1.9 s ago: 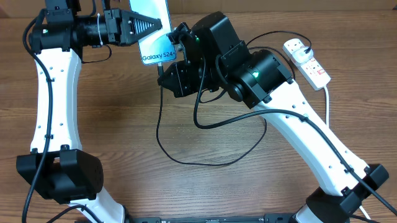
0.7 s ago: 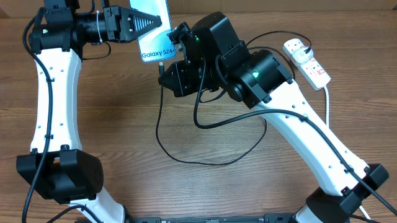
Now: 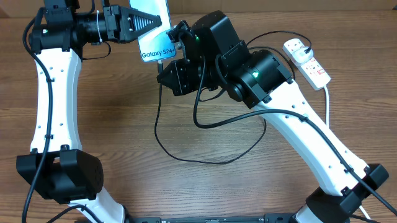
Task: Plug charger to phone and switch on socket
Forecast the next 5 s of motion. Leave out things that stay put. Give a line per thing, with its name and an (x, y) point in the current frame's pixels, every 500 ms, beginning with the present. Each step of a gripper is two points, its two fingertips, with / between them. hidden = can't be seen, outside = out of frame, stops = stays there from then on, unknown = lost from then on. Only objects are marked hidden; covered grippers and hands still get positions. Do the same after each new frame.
blue-screen Galaxy smartphone: (153, 24) (153, 24) (154, 24) (156, 24) (159, 25) stops
robot's left gripper: (159, 21)/(159, 21) (159, 21)/(159, 21) (159, 21)/(159, 21) (164, 23)/(164, 23) (166, 23)/(166, 23) stops
robot's right gripper: (161, 80)/(161, 80) (162, 79)/(162, 79) (162, 78)/(162, 78) (162, 79)/(162, 79) (171, 74)/(171, 74) (173, 70)/(173, 70) (173, 85)/(185, 82) (166, 82)/(173, 79) (164, 81)/(168, 80) stops

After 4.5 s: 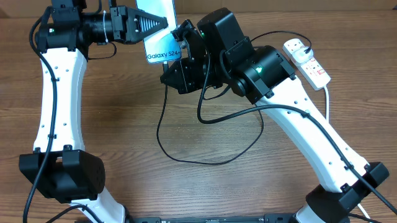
blue-screen Galaxy smartphone: (159, 25) (160, 27) (162, 29) (164, 30) (170, 55) (182, 73) (193, 84) (201, 93) stops
black charger cable: (236, 97) (236, 98) (237, 98) (237, 98) (236, 103) (238, 107) (240, 110) stops
robot's left gripper: (166, 23)/(166, 23) (168, 24)/(168, 24) (168, 27)/(168, 27) (171, 29)/(171, 29) (171, 58)/(171, 58) (195, 79)/(195, 79) (193, 86)/(194, 85) (192, 90)/(193, 90) (184, 94)/(191, 93) (157, 40)/(174, 39) (134, 15)/(166, 20)
robot's right gripper: (165, 79)/(165, 79) (167, 79)/(167, 79) (168, 80)/(168, 80) (171, 73)/(187, 70) (200, 67)/(232, 68) (242, 63)/(275, 70) (244, 63)/(277, 70) (244, 63)/(277, 70) (251, 61)/(285, 68) (290, 43)/(320, 56) (337, 18)/(366, 34)

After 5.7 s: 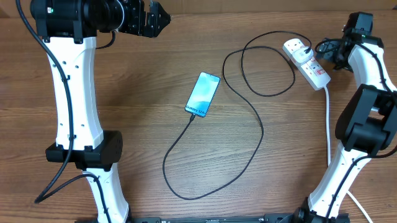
robot's right gripper: (322, 51)/(349, 61) (317, 54)/(342, 63) (316, 57)/(341, 67) (315, 58)/(340, 68) (314, 58)/(338, 68) (314, 58)/(337, 68) (313, 58)/(336, 68) (312, 60)/(335, 71) (309, 69)/(333, 82) (338, 53)/(371, 69) (328, 97)/(368, 108)

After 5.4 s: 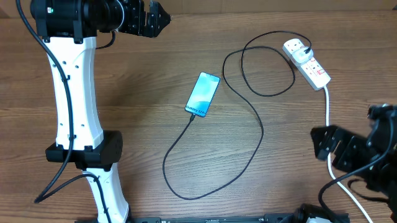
robot's right gripper: (313, 132)/(351, 143) (312, 135)/(350, 147) (312, 135)/(350, 147) (313, 134)/(350, 145) (299, 138)/(339, 132) (293, 143)/(332, 135) (278, 138)/(311, 130) (271, 137)/(302, 126) (268, 134)/(300, 121) (267, 131)/(298, 118) (267, 132)/(298, 121)

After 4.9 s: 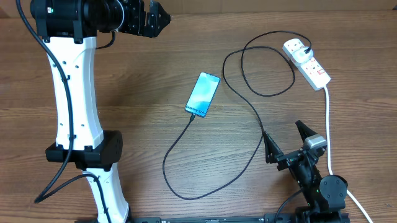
robot's left gripper: (133, 16)/(166, 20) (133, 16)/(166, 20) (133, 16)/(166, 20) (133, 16)/(166, 20) (133, 16)/(166, 20) (133, 16)/(166, 20) (133, 16)/(166, 20) (133, 16)/(166, 20) (142, 16)/(174, 22) (136, 23)/(174, 37) (144, 49)/(180, 61)
robot's right gripper: (266, 132)/(297, 121) (270, 131)/(303, 120) (273, 129)/(306, 120) stops

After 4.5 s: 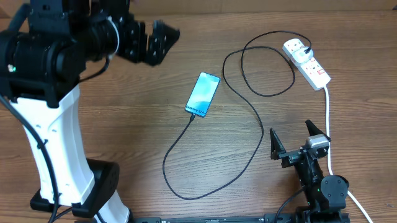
robot's left gripper: (136, 23)/(174, 37) (144, 49)/(180, 61) (134, 76)/(171, 89) (133, 118)/(166, 131) (124, 136)/(158, 148) (133, 135)/(164, 148) (124, 124)/(157, 136) (112, 122)/(146, 129) (105, 131)/(138, 131) (103, 131)/(136, 131) (95, 134)/(129, 130)

